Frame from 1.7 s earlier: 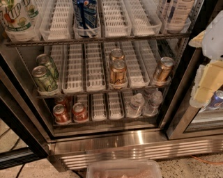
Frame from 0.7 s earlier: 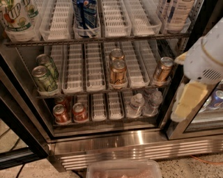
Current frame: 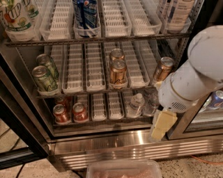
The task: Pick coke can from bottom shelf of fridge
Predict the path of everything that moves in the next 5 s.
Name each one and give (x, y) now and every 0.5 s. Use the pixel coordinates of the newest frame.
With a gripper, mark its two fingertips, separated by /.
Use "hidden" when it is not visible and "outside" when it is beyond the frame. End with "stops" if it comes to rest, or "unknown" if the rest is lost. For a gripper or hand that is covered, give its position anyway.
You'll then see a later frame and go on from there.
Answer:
robot gripper: (154, 141)/(155, 85) (154, 142)/(154, 86) (142, 151)/(146, 95) (125, 163)/(134, 109) (113, 170)/(124, 120) (106, 175)/(118, 125) (96, 172)/(112, 125) (86, 167)/(105, 123) (81, 166)/(102, 123) (78, 165)/(101, 124) (71, 162)/(97, 122)

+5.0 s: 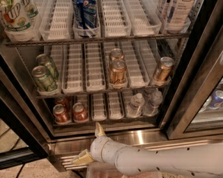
robot gripper: (71, 162)/(97, 122) (67, 156)/(97, 121) (63, 150)/(97, 120) (63, 144)/(100, 118) (66, 139)/(103, 116) (67, 137)/(104, 115) (69, 130)/(102, 112) (72, 123)/(99, 110) (74, 118)/(95, 108) (72, 118)/(95, 108) (71, 118)/(95, 108)

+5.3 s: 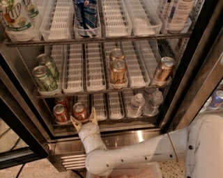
red coke can: (80, 112) (80, 112) (80, 112) (81, 111) (81, 110) (82, 110) (82, 111) (82, 110) (83, 110) (84, 110) (85, 111)
robot gripper: (71, 116)/(93, 107) (71, 114)/(93, 105) (71, 111)/(93, 104) (71, 110)/(92, 104) (72, 110)/(89, 104) (73, 110)/(88, 104) (73, 110)/(89, 105) (73, 110)/(90, 104) (74, 109)/(91, 104) (74, 109)/(91, 104) (75, 110)/(93, 105)

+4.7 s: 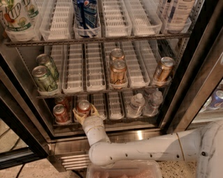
red coke can: (84, 110) (86, 112) (87, 112) (88, 112) (89, 115) (90, 119) (92, 121) (94, 121) (98, 119) (97, 120) (98, 118)
robot gripper: (74, 109)/(92, 104) (76, 111)/(93, 106) (77, 112)/(95, 106) (78, 113)/(97, 106) (79, 117)/(97, 110) (79, 122)/(98, 115) (81, 124)/(100, 117) (83, 123)/(101, 116) (88, 119)/(107, 113) (88, 119)/(106, 113) (89, 117)/(107, 111)

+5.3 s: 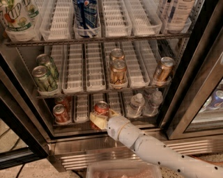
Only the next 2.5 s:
red coke can: (100, 116) (99, 116) (101, 119) (101, 123) (99, 127) (98, 130)
robot gripper: (91, 114)/(109, 109) (90, 115)/(109, 110) (91, 119)/(109, 112) (92, 124)/(109, 115) (91, 129)/(106, 118) (90, 133)/(104, 120)

